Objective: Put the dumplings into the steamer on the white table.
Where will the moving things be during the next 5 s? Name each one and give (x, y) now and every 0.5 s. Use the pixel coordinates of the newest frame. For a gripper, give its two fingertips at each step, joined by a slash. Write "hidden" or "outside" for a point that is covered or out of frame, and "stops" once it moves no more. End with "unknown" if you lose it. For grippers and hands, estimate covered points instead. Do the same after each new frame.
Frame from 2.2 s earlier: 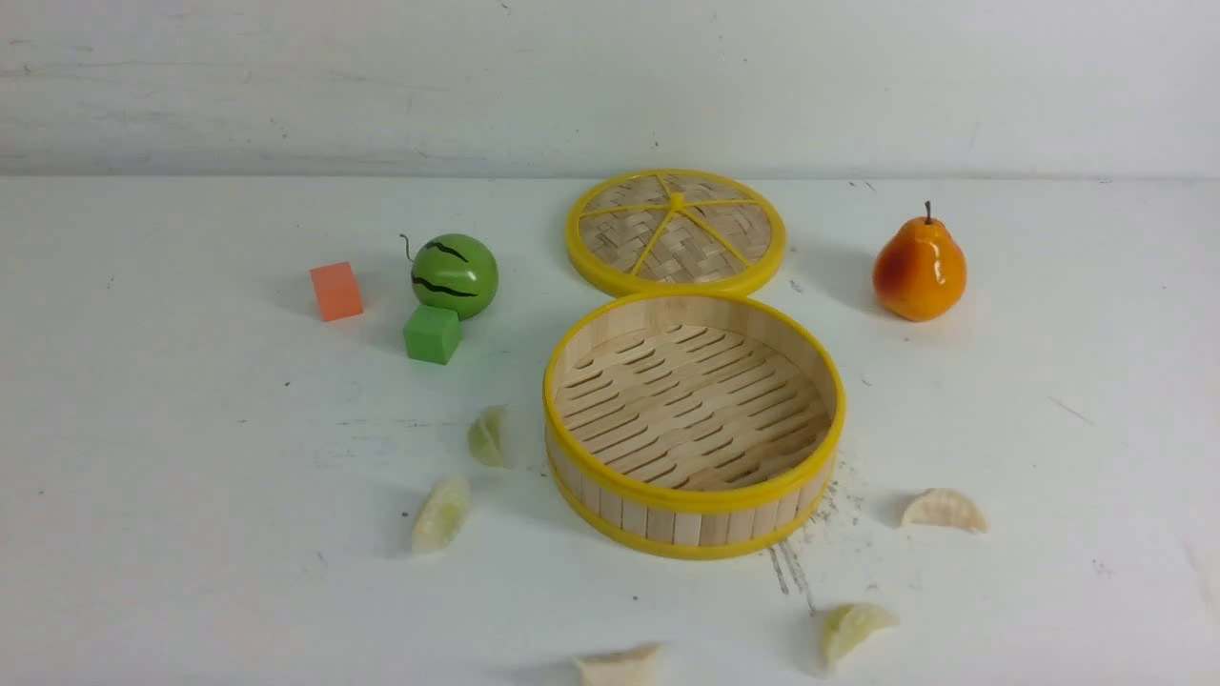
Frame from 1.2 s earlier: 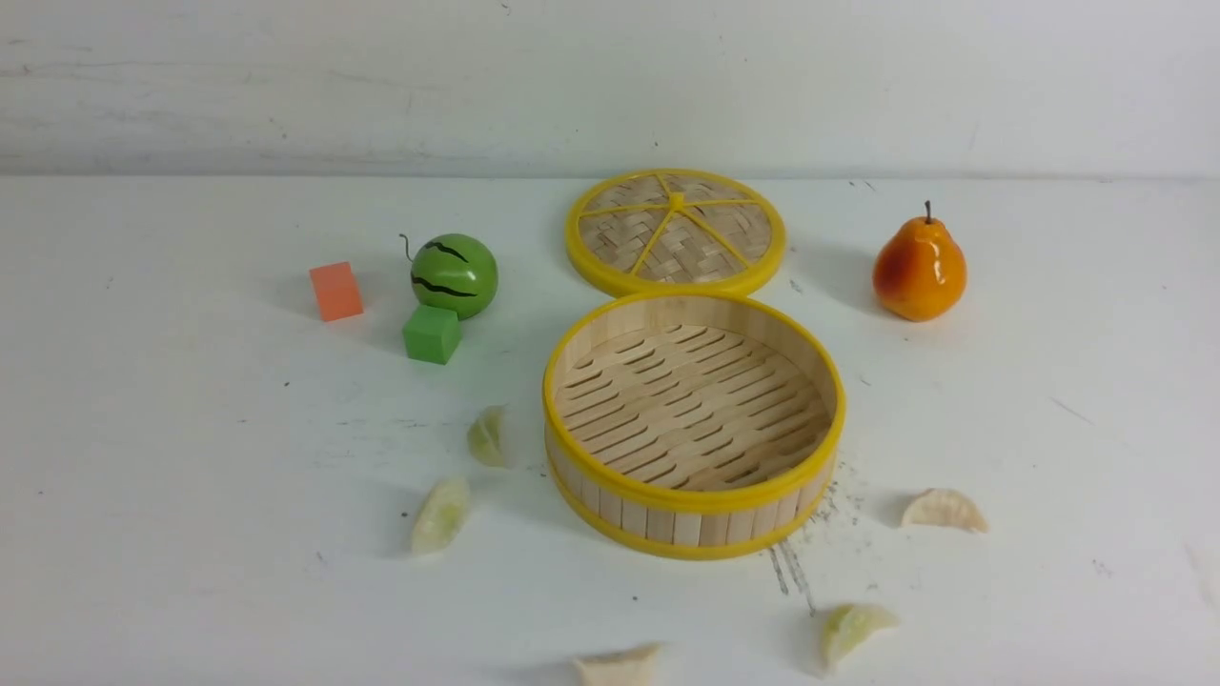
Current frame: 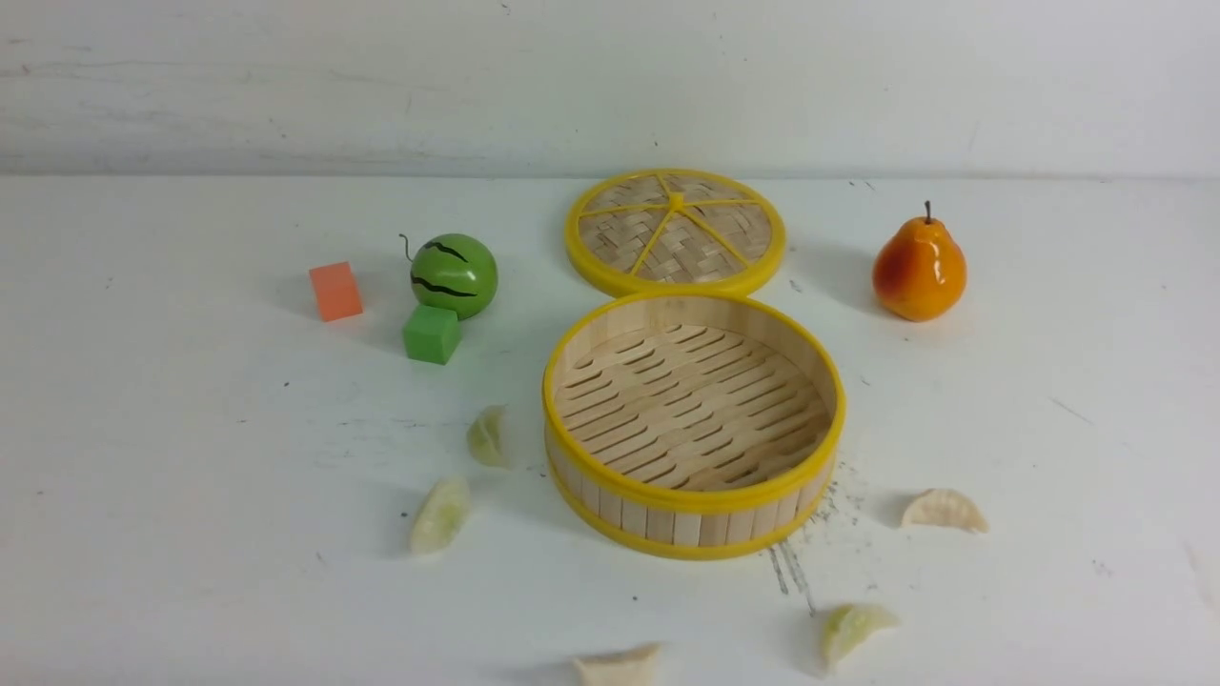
pale green dumpling: (490, 436) (490, 436) (490, 436) (490, 436) (490, 436) (494, 411) (498, 386) (571, 382) (690, 394) (745, 394) (745, 394)
robot's left gripper: outside outside outside (34, 557)/(34, 557) (335, 449)/(411, 447) (438, 421)/(512, 419) (473, 443)/(498, 443) (707, 311)/(738, 311) (719, 394)/(768, 395) (616, 206)/(711, 226) (338, 412)/(422, 425)
robot's right gripper: outside outside outside (1169, 435)/(1169, 435) (1047, 564)/(1048, 563) (1051, 560)/(1053, 558) (1053, 558)/(1055, 556) (1072, 556)/(1076, 553) (1136, 554)/(1141, 549) (1132, 539)/(1139, 533) (1129, 532)/(1138, 524)

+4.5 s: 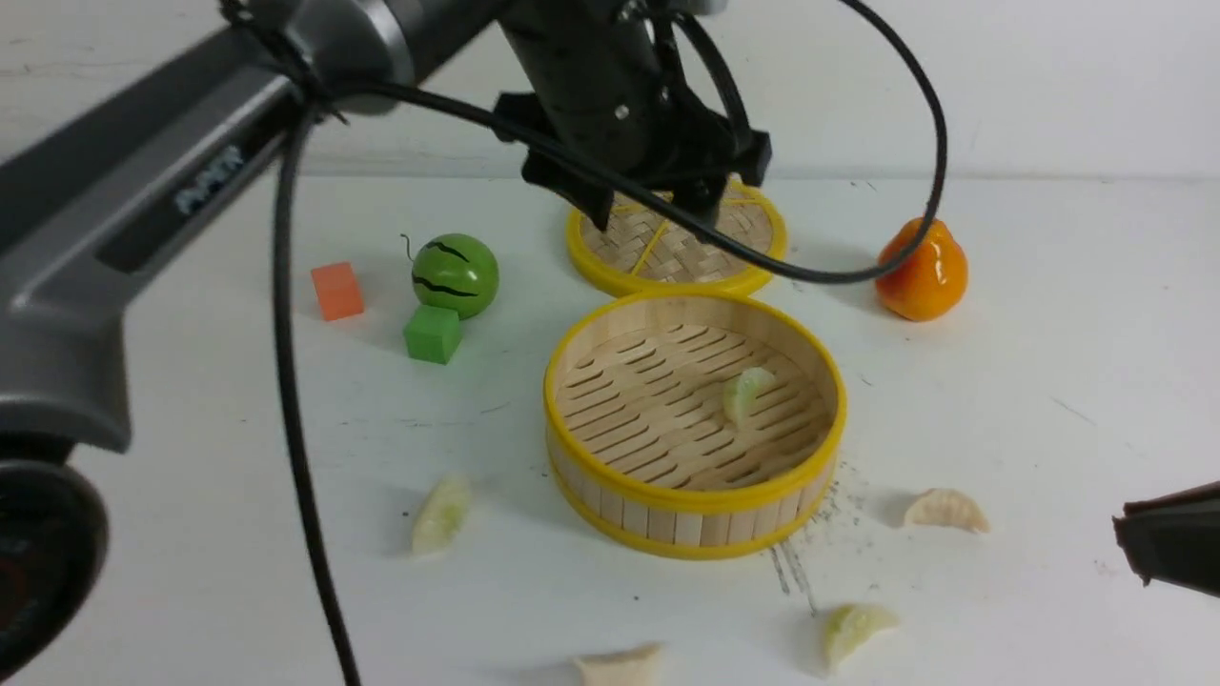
pale green dumpling: (440, 516) (440, 516) (440, 516) (590, 369) hidden hidden hidden hidden hidden hidden hidden
cream white dumpling: (620, 667) (620, 667) (620, 667) (620, 667) (620, 667) (620, 667) (620, 667) (623, 597) (626, 510) (630, 423) (624, 416)
robot's left gripper: (616, 206)/(711, 226) (338, 412)/(422, 425) (402, 501)/(470, 514) (500, 427)/(536, 428) (681, 359)/(716, 357) (626, 370)/(704, 373) (627, 389)/(698, 449) (622, 621)/outside (613, 636)/(633, 668) (645, 374)/(679, 383) (584, 360)/(650, 384)
robot's right gripper: (1132, 539)/(1139, 533) (1129, 532)/(1138, 524) (1128, 533)/(1139, 523) (1126, 521)/(1138, 509) (1114, 539)/(1127, 526) (1095, 573)/(1109, 560) (1151, 541)/(1167, 528) outside outside outside (1171, 557)/(1192, 544)

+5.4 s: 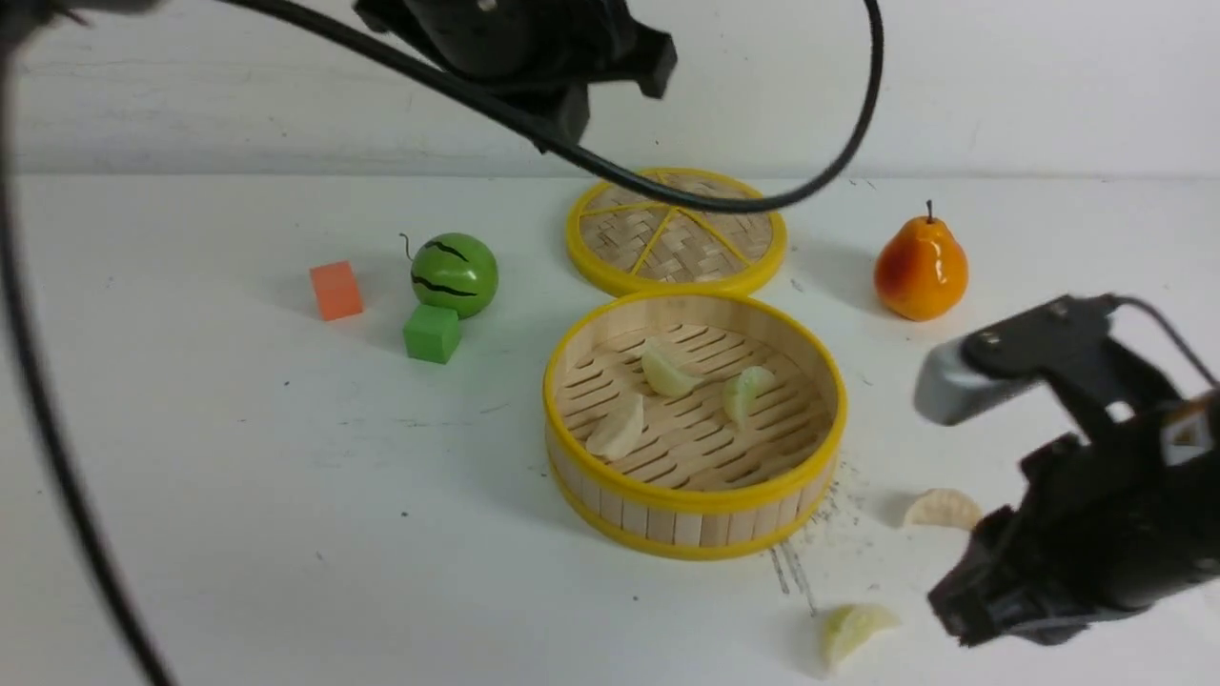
pale green dumpling: (856, 631) (856, 631) (844, 638) (797, 404) (754, 425) (712, 446) (686, 459) stops
cream white dumpling: (944, 511) hidden hidden (944, 511) (944, 511) (944, 511) (942, 513) (904, 499) (777, 405) (745, 446) (742, 446)
robot's left gripper: (560, 121)/(581, 127) (326, 391)/(326, 391) (146, 492)/(146, 492) outside outside outside outside outside outside outside outside
robot's right gripper: (950, 607)/(970, 593) (800, 642)/(888, 625) (805, 627)/(836, 622) (757, 388)/(787, 382) (655, 455)/(695, 444) (828, 358)/(894, 322) (921, 514)/(957, 466) (914, 527)/(927, 511) (735, 410)/(754, 394) (729, 446)/(778, 418) (854, 247)/(855, 246)

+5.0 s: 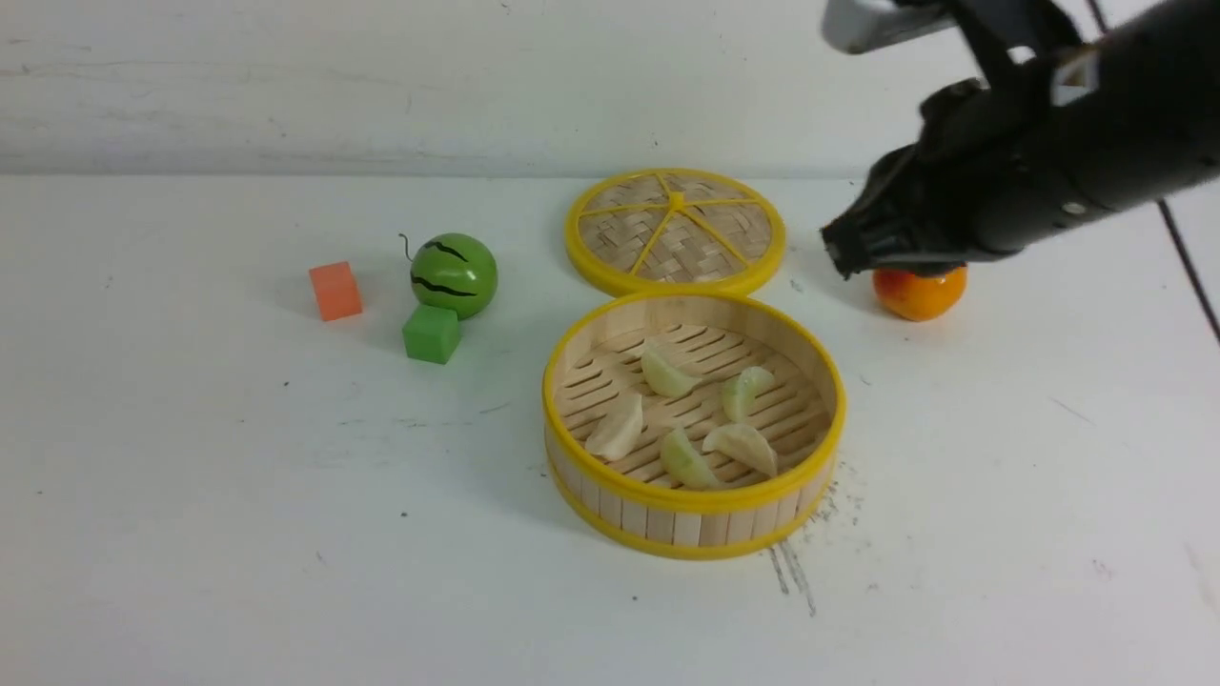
robot's right gripper: (840, 249)/(843, 248) (1057, 333)/(1057, 333) (1088, 426)/(1089, 425) (1209, 458)/(1209, 458) outside outside stops

